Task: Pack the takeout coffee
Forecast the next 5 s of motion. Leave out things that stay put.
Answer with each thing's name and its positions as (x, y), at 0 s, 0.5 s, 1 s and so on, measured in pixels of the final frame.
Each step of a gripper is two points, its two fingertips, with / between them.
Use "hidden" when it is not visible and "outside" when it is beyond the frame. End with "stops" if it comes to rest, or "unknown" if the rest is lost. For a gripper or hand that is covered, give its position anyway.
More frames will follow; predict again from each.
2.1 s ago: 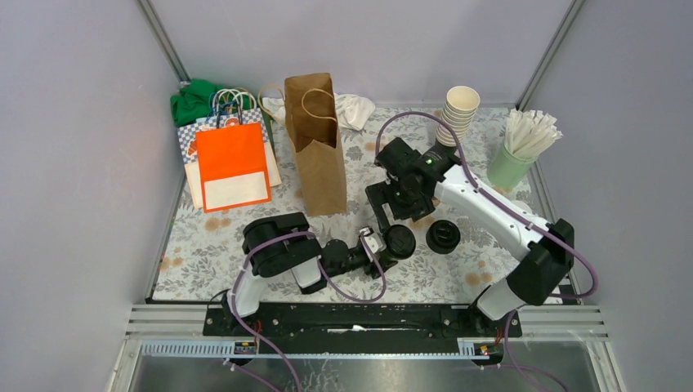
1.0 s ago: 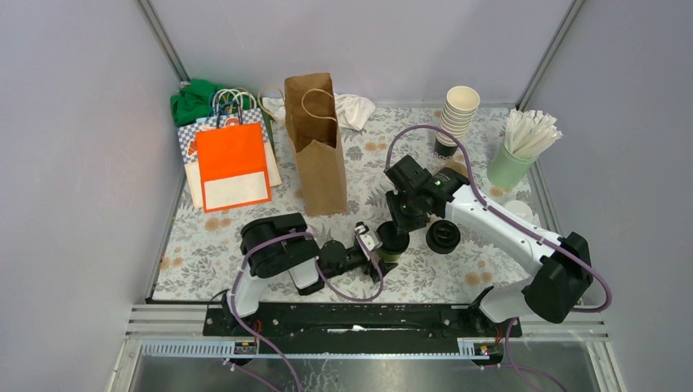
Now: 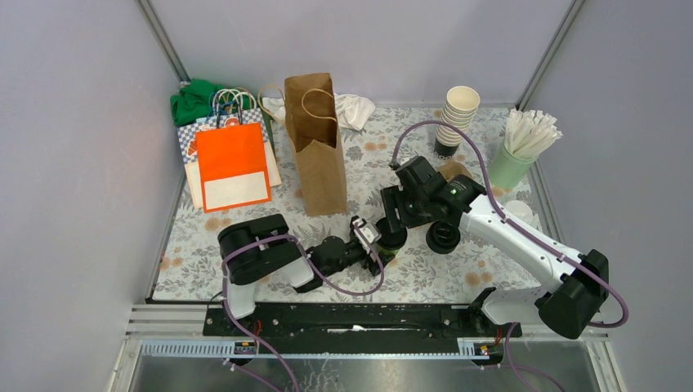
robot's right gripper: (388, 226)/(410, 220) (387, 228)/(407, 222) (384, 226)/(402, 221) (382, 222)/(399, 218) (385, 224)/(400, 220) (384, 225)/(399, 222) (384, 225)/(399, 221) (386, 217)/(408, 212) (390, 217)/(421, 210) (392, 234)/(420, 225) (390, 234)/(418, 225)

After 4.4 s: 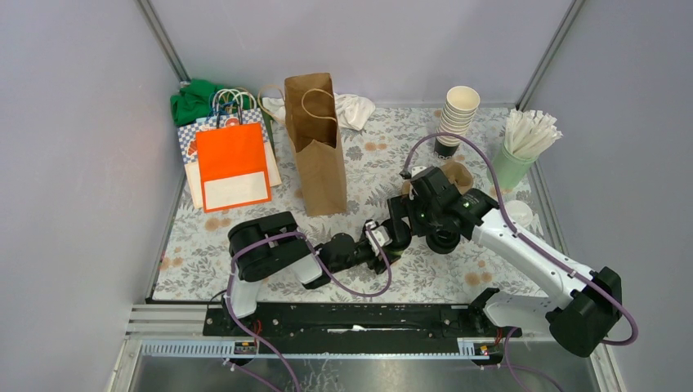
robot's left gripper: (390, 236)/(401, 256) (388, 236)/(401, 262) (384, 238)/(397, 263) (387, 239)/(397, 259) (387, 240)/(397, 258) (387, 240)/(397, 258) (387, 239)/(397, 257) (385, 241)/(394, 258) (381, 244)/(390, 260) (372, 236)/(387, 262) (378, 231)/(393, 258)
robot's right gripper: (393, 234)/(421, 226) (390, 234)/(418, 225) (387, 239)/(414, 228) (385, 239)/(410, 227) (385, 238)/(407, 227) (384, 239)/(407, 228) (385, 239)/(409, 229) (384, 241)/(408, 230) (383, 240)/(409, 229) (378, 239)/(404, 228) (377, 237)/(402, 226)

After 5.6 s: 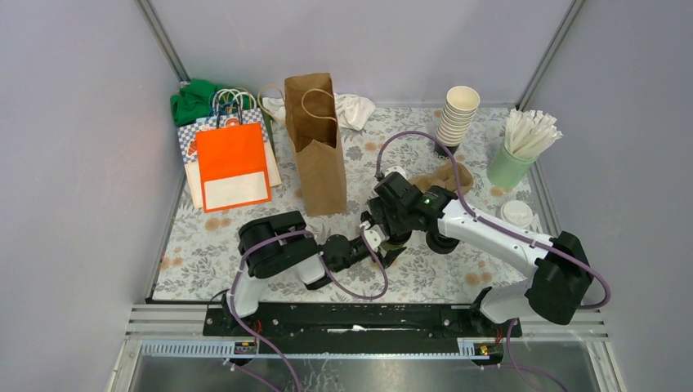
green cup with black lid: (394, 234) (405, 231) (412, 230) stops
robot's left gripper: (391, 221)/(407, 247) (399, 220)/(413, 246) (408, 219)/(420, 245) (411, 223)/(420, 243) (412, 224)/(420, 244) (411, 223)/(421, 246) (404, 224)/(416, 251) (406, 221)/(419, 247) (405, 218)/(421, 243) stops
robot's right gripper: (383, 232)/(408, 223) (395, 225)/(421, 219) (403, 225)/(428, 219) (403, 225)/(429, 220) (406, 226)/(437, 220) (401, 222)/(432, 216) (415, 210)/(435, 212) (414, 216)/(444, 230) (413, 205)/(438, 227) stops

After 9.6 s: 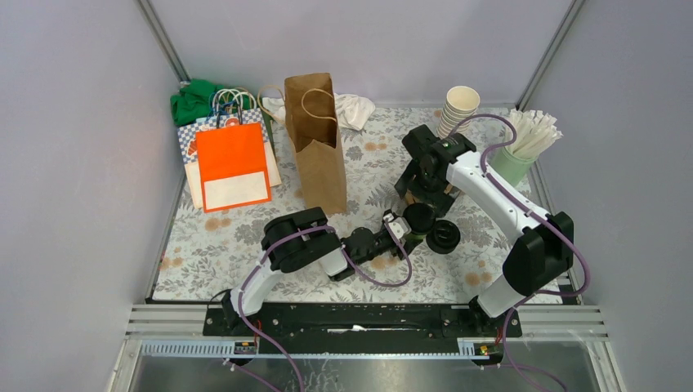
green cup with black lid: (418, 223) (416, 224) (415, 224) (414, 224) (407, 222) (387, 214) (379, 199) (380, 193) stops
robot's left gripper: (410, 220)/(423, 239) (407, 218)/(423, 243) (400, 220)/(416, 245) (390, 217)/(408, 243) (365, 216)/(387, 239) (333, 205)/(362, 220) (323, 206)/(353, 219) (324, 207)/(354, 220) (366, 189)/(395, 205) (408, 142)/(435, 157) (421, 112)/(443, 123)
robot's right gripper: (405, 197)/(433, 215) (411, 210)/(440, 225) (404, 207)/(433, 221) (406, 210)/(431, 222) (399, 209)/(423, 220) (378, 200)/(403, 210) (367, 183)/(393, 190) (369, 167)/(399, 173) (447, 121)/(473, 135) (479, 98)/(493, 111) (470, 98)/(480, 109)

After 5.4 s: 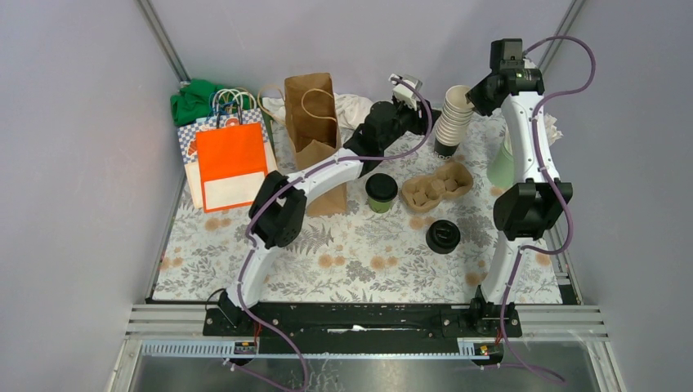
green paper cup without lid: (458, 105) (456, 105) (454, 104) (454, 103) (455, 99) (460, 87) (466, 92) (472, 96) (472, 112) (457, 146) (433, 198)
robot's left gripper: (425, 104)/(440, 111) (430, 101)/(444, 108) (432, 100)/(446, 106) (435, 101)/(448, 106) (435, 101)/(448, 106) (434, 105)/(446, 111) (428, 118)/(441, 124) (428, 84)/(446, 96) (414, 86)/(436, 102) (406, 98)/(434, 121) (389, 144)/(416, 174)
robot's right gripper: (470, 102)/(475, 108) (470, 105)/(470, 105) (469, 105)/(469, 105) (469, 104)/(469, 104) (471, 103)/(471, 103) (477, 85)/(477, 85) (490, 64)/(490, 64) (489, 101)/(489, 101) (492, 129)/(492, 129) (479, 145)/(479, 145) (440, 210)/(440, 210)

